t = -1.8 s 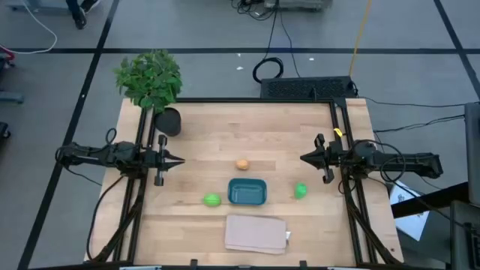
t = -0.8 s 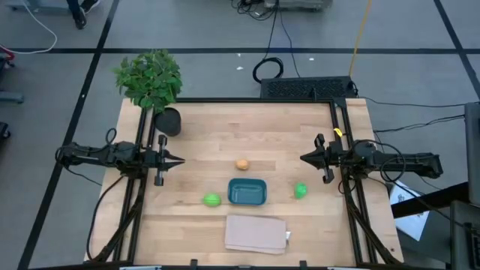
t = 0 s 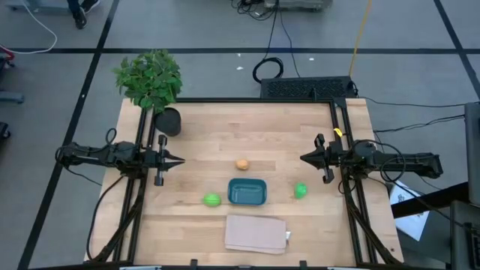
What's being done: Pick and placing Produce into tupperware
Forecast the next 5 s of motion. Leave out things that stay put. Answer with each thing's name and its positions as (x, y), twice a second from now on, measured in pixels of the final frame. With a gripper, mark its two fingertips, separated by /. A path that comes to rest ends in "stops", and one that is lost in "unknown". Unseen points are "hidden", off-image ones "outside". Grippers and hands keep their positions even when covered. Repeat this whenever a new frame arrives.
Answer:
robot's left gripper: (185, 161)/(185, 162) (185, 161)/(185, 162) (185, 161)/(185, 162) (185, 160)/(185, 162) (179, 154)/(179, 155) (190, 153)/(190, 154) (199, 158)/(199, 160) (203, 180)/(202, 182) (207, 185)/(206, 188) (212, 190)/(208, 204) (213, 192)/(209, 209)

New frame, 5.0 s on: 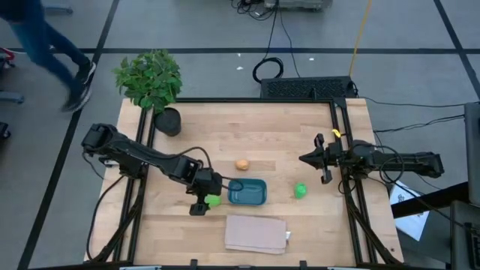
light green toy melon: (212, 200) (212, 200) (212, 200) (212, 200) (213, 199) (213, 198) (212, 193) (212, 182) (209, 173) (217, 164) (233, 167)
robot's left gripper: (213, 192)/(209, 209) (216, 191)/(212, 208) (214, 189)/(211, 206) (214, 191)/(211, 208) (214, 193)/(212, 206) (211, 195)/(208, 206) (215, 191)/(211, 201) (217, 181)/(213, 192) (211, 166)/(207, 179) (217, 156)/(215, 170) (239, 165)/(236, 177)

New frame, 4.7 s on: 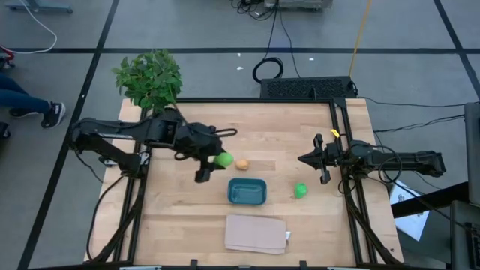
light green toy melon: (223, 160) (240, 172) (242, 178) (245, 183) (246, 188) (244, 191) stops
robot's left gripper: (227, 155)/(225, 168) (243, 168)/(241, 180) (244, 173)/(244, 184) (245, 175)/(247, 186) (247, 183)/(247, 194) (247, 189)/(245, 201) (249, 188)/(247, 199) (248, 191)/(246, 202) (247, 189)/(246, 200) stops

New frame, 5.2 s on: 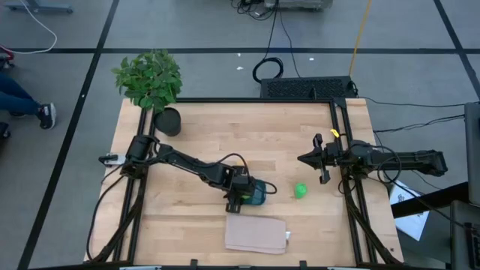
robot's left gripper: (245, 188)/(243, 199) (246, 187)/(244, 200) (247, 187)/(244, 200) (244, 178)/(241, 192) (234, 179)/(234, 180) (224, 165)/(224, 166) (208, 150)/(208, 150) (205, 144)/(205, 144) (197, 149)/(197, 149) (194, 154)/(194, 154) (195, 155)/(195, 156)

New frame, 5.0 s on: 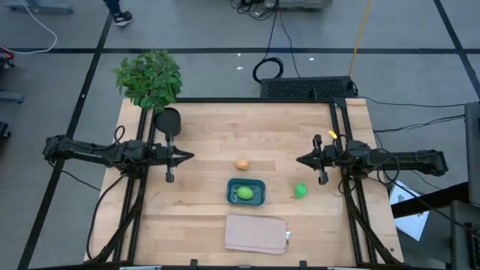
robot's right gripper: (297, 159)/(297, 159) (294, 157)/(294, 157) (286, 159)/(286, 159) (286, 170)/(286, 170) (287, 176)/(287, 175) (293, 186)/(288, 176) (301, 194)/(293, 181) (304, 195)/(294, 184) (304, 194)/(294, 183) stops

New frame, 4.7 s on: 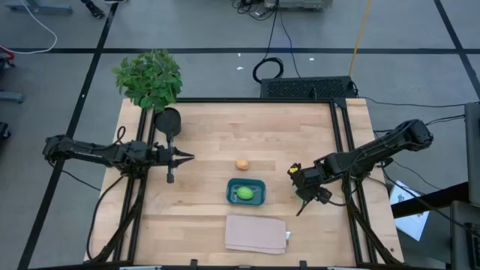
green toy pepper: (300, 191) (300, 191) hidden hidden hidden hidden (290, 184) (289, 180) (289, 180) (283, 171) (277, 166)
robot's right gripper: (305, 196)/(293, 185) (303, 196)/(290, 185) (301, 195)/(290, 184) (301, 194)/(291, 184) (300, 194)/(291, 186) (294, 191)/(287, 183) (291, 188)/(285, 178) (289, 184)/(284, 173) (292, 187)/(288, 175) (279, 179)/(278, 167) (274, 173)/(273, 161)

